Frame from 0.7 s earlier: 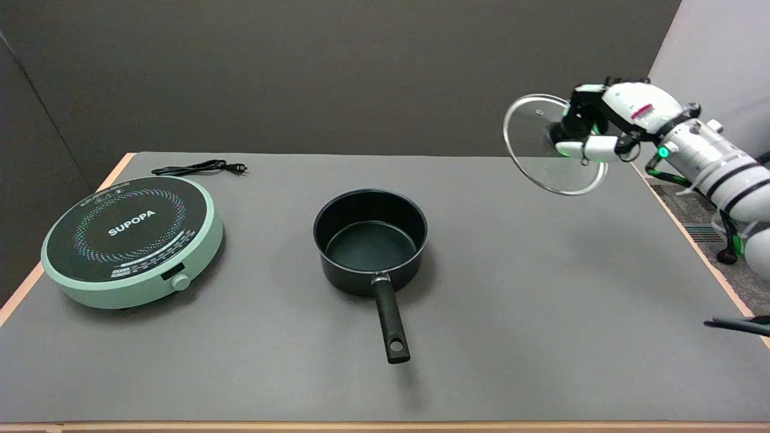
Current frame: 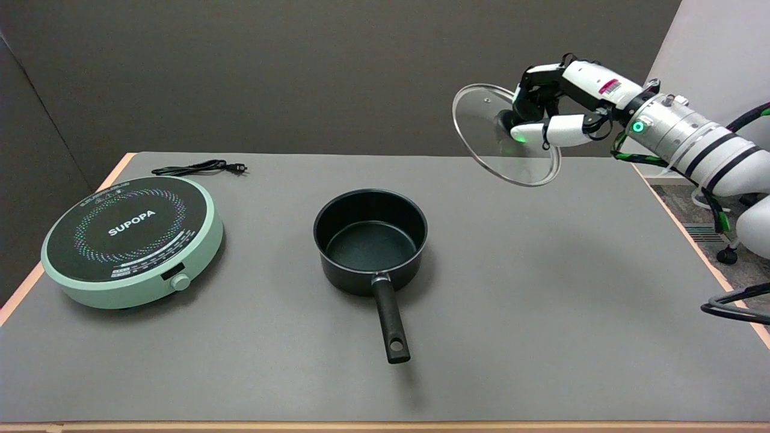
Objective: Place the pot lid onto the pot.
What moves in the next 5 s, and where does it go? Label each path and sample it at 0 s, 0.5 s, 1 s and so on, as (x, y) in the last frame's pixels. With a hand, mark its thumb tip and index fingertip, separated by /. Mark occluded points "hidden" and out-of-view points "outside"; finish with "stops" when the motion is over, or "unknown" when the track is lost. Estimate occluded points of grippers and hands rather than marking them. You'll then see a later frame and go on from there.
glass pot lid with black knob: (507, 135) (499, 140) (493, 144) (502, 127) (511, 111) (490, 111) (457, 121) (411, 156) (383, 194) (380, 211) (380, 219)
white five-fingered robot hand: (513, 132)/(515, 115) (507, 139)/(508, 121) (503, 144)/(503, 125) (512, 127)/(513, 108) (521, 109)/(522, 91) (498, 110)/(500, 91) (466, 121)/(465, 102) (421, 155)/(415, 136) (392, 194)/(383, 176) (388, 210)/(377, 193) (387, 218)/(376, 200)

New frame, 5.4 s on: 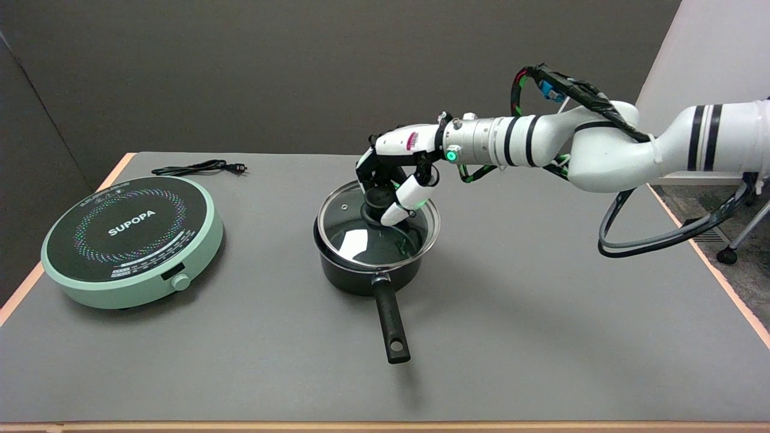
white five-fingered robot hand: (385, 221)/(373, 203) (381, 223)/(369, 205) (377, 225)/(365, 207) (375, 226)/(363, 208) (374, 226)/(362, 208) (374, 227)/(362, 208) (377, 229)/(365, 209) (377, 226)/(362, 207) (377, 221)/(354, 202) (364, 218)/(335, 169) (370, 173)/(346, 105)

